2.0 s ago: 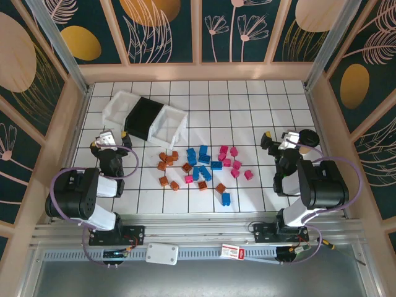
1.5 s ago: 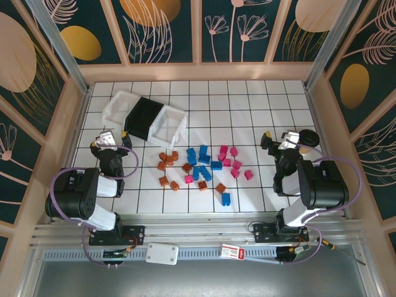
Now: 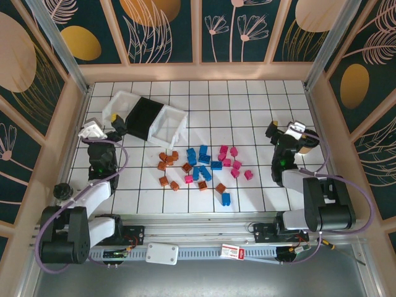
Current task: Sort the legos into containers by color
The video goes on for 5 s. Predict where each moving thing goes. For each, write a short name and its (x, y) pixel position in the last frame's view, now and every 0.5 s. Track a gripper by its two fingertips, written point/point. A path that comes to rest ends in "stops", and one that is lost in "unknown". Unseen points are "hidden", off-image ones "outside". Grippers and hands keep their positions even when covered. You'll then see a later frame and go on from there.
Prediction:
white and black three-compartment bin: (145, 119) (145, 119) (145, 119) (145, 119) (146, 119) (158, 113) (174, 114) (189, 117) (193, 118) (197, 118) (196, 118)
robot's left gripper: (91, 124)/(112, 115) (93, 120)/(105, 104) (143, 102)/(161, 98) (148, 109)/(163, 109) (153, 116)/(163, 117) (167, 107)/(171, 107) (199, 111)/(203, 112) (200, 109)/(204, 109) (204, 110)/(208, 110) (207, 109)/(218, 106) (197, 106)/(216, 103)
robot's right gripper: (278, 123)/(298, 132) (275, 118)/(293, 131) (260, 123)/(278, 133) (254, 128)/(272, 136) (255, 128)/(273, 136) (255, 130)/(274, 138) (256, 131)/(274, 139) (253, 132)/(272, 140) (249, 135)/(267, 143) (246, 139)/(264, 145) (236, 147)/(250, 150)

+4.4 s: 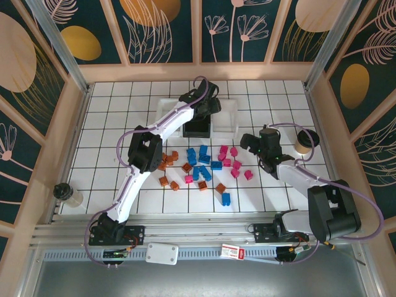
pink lego brick: (234, 152) hidden hidden hidden hidden hidden hidden hidden (222, 128) (222, 128) hidden
robot's left gripper: (207, 109)/(216, 107) (202, 100)/(222, 97) (175, 144)/(194, 143) (170, 145)/(189, 144) (163, 146)/(182, 144) (152, 153)/(172, 149) (147, 154)/(168, 150) (146, 155)/(166, 150) stops
robot's right gripper: (246, 138)/(265, 145) (238, 144)/(254, 148) (233, 152)/(245, 154) (231, 152)/(239, 153) (232, 139)/(235, 139) (218, 117)/(224, 118) (220, 129)/(233, 131) (217, 194)/(233, 192) (222, 199)/(231, 198) (215, 173)/(221, 172) (196, 115)/(202, 115)

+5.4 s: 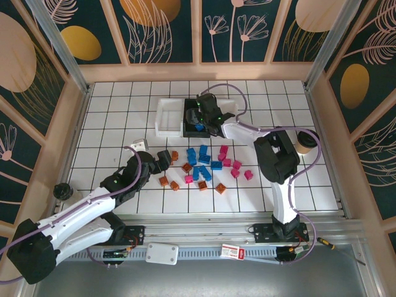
orange lego brick: (163, 181) hidden hidden hidden hidden hidden hidden hidden hidden (176, 124) (176, 124)
robot's left gripper: (145, 158)/(165, 153) (153, 164)/(167, 160) (163, 172)/(179, 171) (155, 177)/(170, 176) (156, 180)/(168, 178) (159, 179)/(164, 178) (162, 144)/(167, 142) (167, 110)/(171, 109) (158, 118)/(170, 114) (161, 160)/(180, 159) (166, 185)/(182, 186)
robot's right gripper: (191, 114)/(202, 114) (194, 128)/(206, 127) (206, 133)/(218, 132) (207, 134)/(220, 133) (211, 131)/(224, 131) (216, 133)/(229, 133) (222, 133)/(234, 133) (225, 138)/(238, 138) (227, 139)/(240, 140) (227, 144)/(240, 145) (226, 145)/(239, 146)

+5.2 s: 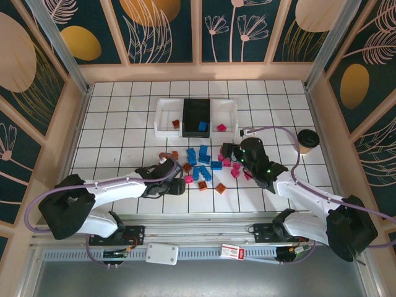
robot's left gripper: (169, 185)/(181, 186) (172, 181)/(178, 181) (169, 116)/(175, 115) (163, 109)/(171, 107) (158, 114)/(177, 107) (148, 148)/(166, 141) (141, 151)/(160, 143) (140, 151)/(159, 143) (139, 151)/(158, 144) (139, 154)/(158, 147) (141, 158)/(160, 151)
robot's right gripper: (226, 145)/(239, 146) (226, 145)/(239, 146) (226, 145)/(239, 146) (227, 147)/(241, 148) (211, 153)/(225, 152) (184, 146)/(197, 144) (185, 148)/(195, 146) (187, 148)/(193, 146) (187, 137)/(193, 136) (194, 106)/(202, 106) (204, 118)/(217, 118)

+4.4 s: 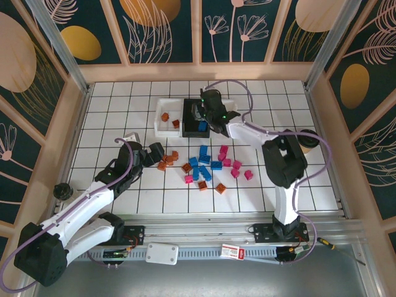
orange lego brick: (220, 188) hidden hidden hidden hidden hidden (168, 125) (166, 128) stops
robot's left gripper: (139, 154)/(158, 146) (140, 157)/(159, 149) (142, 160)/(161, 152) (144, 162)/(163, 155) (143, 161)/(162, 154) (136, 162)/(155, 154) (141, 166)/(160, 159) (170, 175)/(188, 176) (181, 175)/(195, 178) (181, 176)/(193, 179) (178, 179)/(189, 182)
robot's right gripper: (196, 108)/(201, 108) (200, 111)/(212, 111) (216, 177)/(230, 175) (216, 188)/(228, 185) (216, 184)/(222, 182) (176, 123)/(182, 122) (161, 112)/(173, 110) (188, 127)/(201, 126) (203, 134)/(216, 134) (207, 132)/(220, 132) (207, 133)/(220, 133)

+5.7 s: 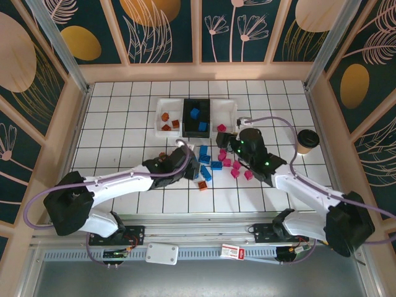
pink lego brick: (248, 175) (248, 175) hidden hidden hidden hidden hidden hidden hidden (220, 118) (220, 118)
robot's left gripper: (190, 164)/(195, 166) (223, 118)/(228, 119) (224, 107)/(237, 108) (211, 112)/(232, 113) (177, 140)/(198, 141) (154, 161)/(175, 159) (150, 165)/(170, 162) (149, 165)/(169, 162) (150, 168)/(171, 165) stops
robot's right gripper: (220, 134)/(233, 134) (237, 151)/(250, 154) (240, 160)/(253, 164) (245, 169)/(256, 173) (245, 169)/(251, 171) (234, 133)/(240, 134) (219, 112)/(227, 114) (222, 126)/(234, 128) (230, 166)/(243, 167) (229, 171)/(236, 171) (223, 154)/(227, 154)

